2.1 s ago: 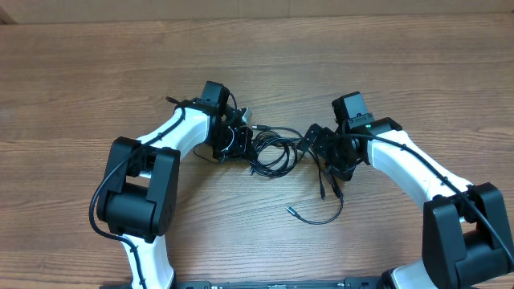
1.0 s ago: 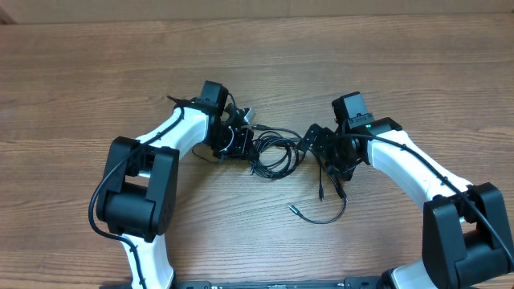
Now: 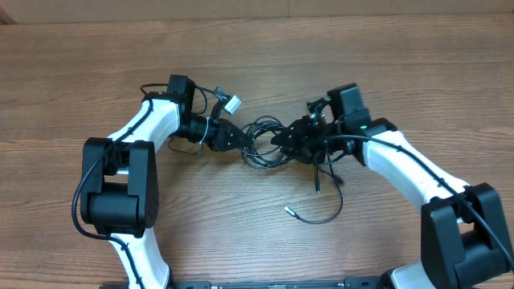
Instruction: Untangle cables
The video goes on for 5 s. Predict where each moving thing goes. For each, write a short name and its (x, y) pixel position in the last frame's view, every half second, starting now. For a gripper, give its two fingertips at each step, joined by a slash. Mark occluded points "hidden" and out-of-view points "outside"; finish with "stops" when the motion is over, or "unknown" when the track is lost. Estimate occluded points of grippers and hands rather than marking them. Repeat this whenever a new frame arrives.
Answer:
robot's left gripper: (251, 142)/(252, 142) (254, 138)/(254, 138) (254, 138)/(254, 138) (259, 139)/(259, 139) (259, 141)/(259, 141) (262, 141)/(262, 141) (263, 141)/(263, 141) (263, 140)/(263, 140) (267, 143)/(267, 143) stops
robot's right gripper: (273, 144)/(280, 151) (270, 130)/(276, 137) (272, 136)/(276, 142) (272, 138)/(275, 142) (281, 134)/(286, 141) (278, 142)/(282, 147) (275, 137)/(280, 142) (270, 136)/(275, 141) (269, 132)/(274, 137) (275, 137)/(276, 138) (293, 138)/(293, 138)

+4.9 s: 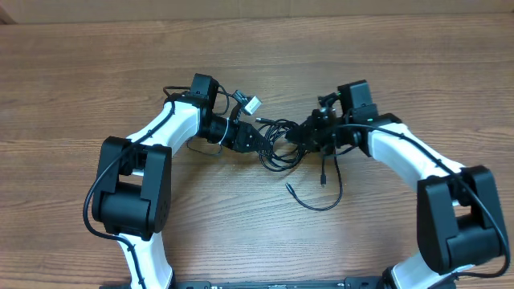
robot's left gripper: (269, 146)/(269, 146) (269, 146)/(269, 146) (270, 145)/(270, 145) (270, 145)/(270, 145) (270, 145)/(270, 145) (270, 145)/(270, 145) (268, 146)/(268, 146) (263, 145)/(263, 145) (258, 146)/(258, 146) (257, 146)/(258, 146) (249, 146)/(249, 146)
robot's right gripper: (288, 138)/(288, 138) (290, 139)/(292, 140) (283, 135)/(286, 137) (283, 133)/(285, 135) (292, 136)/(292, 136) (310, 122)/(310, 122) (329, 139)/(329, 139) (352, 144)/(378, 170) stops

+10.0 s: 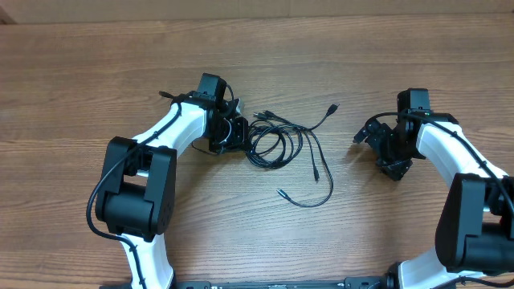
tangled black cable bundle: (285, 149) (296, 140) (288, 145) (288, 147) (294, 147) (299, 148) (298, 144) stops
robot's left gripper: (250, 147)/(250, 147) (268, 134)/(268, 134) (258, 135)/(258, 135) (257, 138)/(257, 138) (264, 134)/(264, 134) (276, 135)/(276, 135) stops
robot's right gripper: (356, 143)/(381, 169) (356, 143)/(381, 169) (353, 143)/(377, 170) (334, 140)/(339, 149) (304, 131)/(307, 134) (283, 133)/(286, 135) (293, 131)/(297, 133) (289, 125)/(296, 128) (291, 123)/(296, 127) (292, 124)/(294, 125) (297, 129)/(297, 129)

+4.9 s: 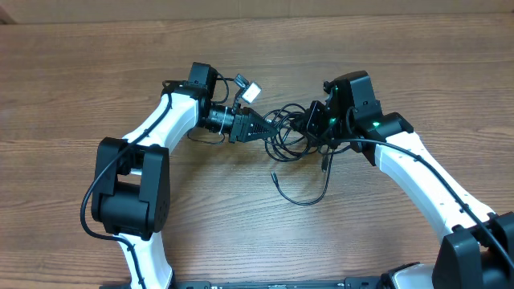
robot's left gripper: (277, 132)/(277, 132) (277, 132)/(277, 132) (277, 132)/(277, 132) (277, 132)/(277, 132) (277, 132)/(277, 132) (266, 129)/(267, 129) (266, 130)/(266, 130) (275, 131)/(275, 131) (280, 133)/(280, 133) stops
robot's right gripper: (294, 126)/(295, 126) (298, 127)/(303, 130) (295, 125)/(296, 125) (326, 108)/(326, 108) (348, 105)/(356, 117) (331, 147)/(336, 151) (313, 136)/(317, 139) (306, 126)/(313, 131) (293, 126)/(299, 131) (291, 124)/(297, 129) (295, 121)/(295, 121)

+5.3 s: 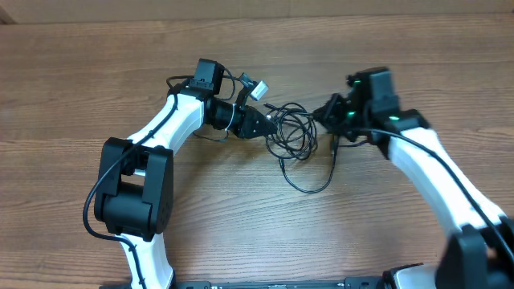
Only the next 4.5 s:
tangled black cable bundle: (296, 138) (294, 141) (287, 139) (284, 139) (286, 136) (286, 136) (267, 144) stops
robot's left gripper: (276, 130)/(276, 130) (262, 132)/(263, 132) (250, 132)/(251, 132) (244, 134)/(244, 134) (245, 138)/(245, 138) (261, 113)/(262, 113) (226, 123)/(244, 126) (222, 149)/(234, 148) (218, 158)/(233, 153) (217, 156)/(228, 151)
robot's right gripper: (316, 116)/(316, 116) (353, 146)/(353, 146) (348, 170)/(385, 193) (347, 165)/(383, 187) (345, 158)/(381, 181) (345, 158)/(381, 181) (343, 152)/(378, 174) (340, 152)/(375, 174) (335, 154)/(369, 177) (336, 157)/(369, 180)

